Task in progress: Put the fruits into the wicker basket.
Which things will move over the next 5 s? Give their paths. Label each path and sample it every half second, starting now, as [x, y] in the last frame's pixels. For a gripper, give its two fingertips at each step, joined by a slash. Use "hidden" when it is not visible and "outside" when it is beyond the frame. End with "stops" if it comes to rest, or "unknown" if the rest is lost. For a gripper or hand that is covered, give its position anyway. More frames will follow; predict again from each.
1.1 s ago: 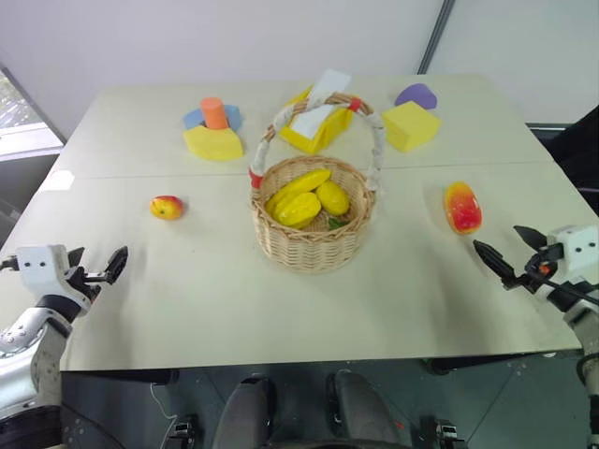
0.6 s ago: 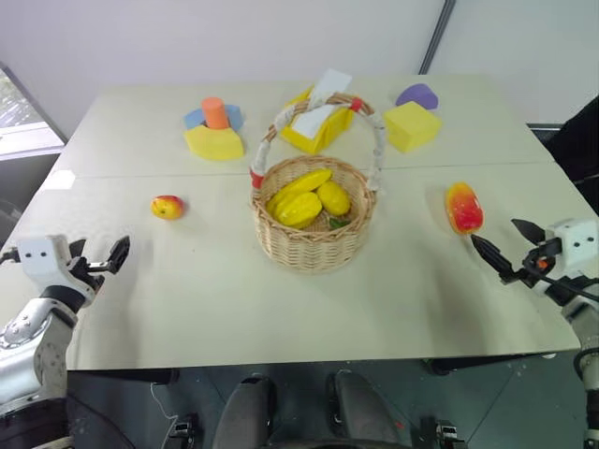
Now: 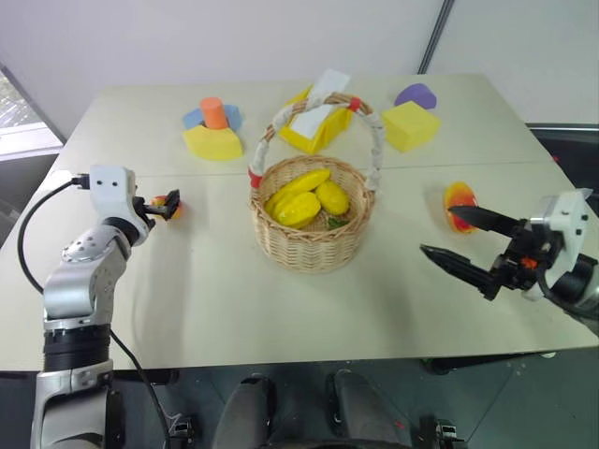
small red-yellow mango: [167, 208] [168, 207] [192, 206] [252, 203] [311, 200] [316, 226] [303, 227] [303, 227] [302, 227] [302, 227] hidden
large red-yellow mango: [462, 208] [462, 208] [462, 208] [462, 208] [462, 208] [464, 208] [468, 204] [450, 191] [336, 199] [319, 212] [318, 227]
left gripper: [143, 198]/[178, 190] [153, 200]/[184, 197] [183, 197]/[211, 203] [243, 189]/[269, 208] [303, 181]/[327, 213] [323, 188]/[348, 230] [333, 200]/[355, 247] [301, 191]/[324, 235] [241, 188]/[265, 225] [253, 184]/[278, 224] [272, 184]/[296, 226]
right gripper: [419, 246]/[447, 209] [362, 254]/[381, 202] [342, 259]/[359, 205] [355, 248]/[376, 200] [367, 237]/[393, 195] [408, 220]/[436, 191] [448, 207]/[475, 189] [434, 205]/[461, 186] [321, 215]/[351, 181] [319, 195]/[349, 162] [364, 185]/[393, 164]

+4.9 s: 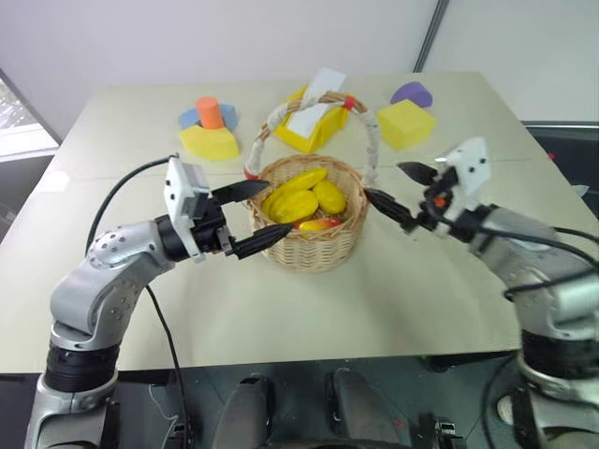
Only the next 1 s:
wicker basket: [310, 197] [319, 195] [462, 156]
yellow banana: [294, 185] [299, 186] [449, 153]
yellow starfruit: [294, 207] [299, 206] [440, 167]
yellow lemon: [328, 196] [335, 200] [478, 174]
left gripper: [271, 183]/[294, 225] [278, 186]/[303, 228] [292, 189]/[315, 231]
right gripper: [364, 190]/[397, 165] [365, 165]/[377, 162] [516, 166]/[526, 141]

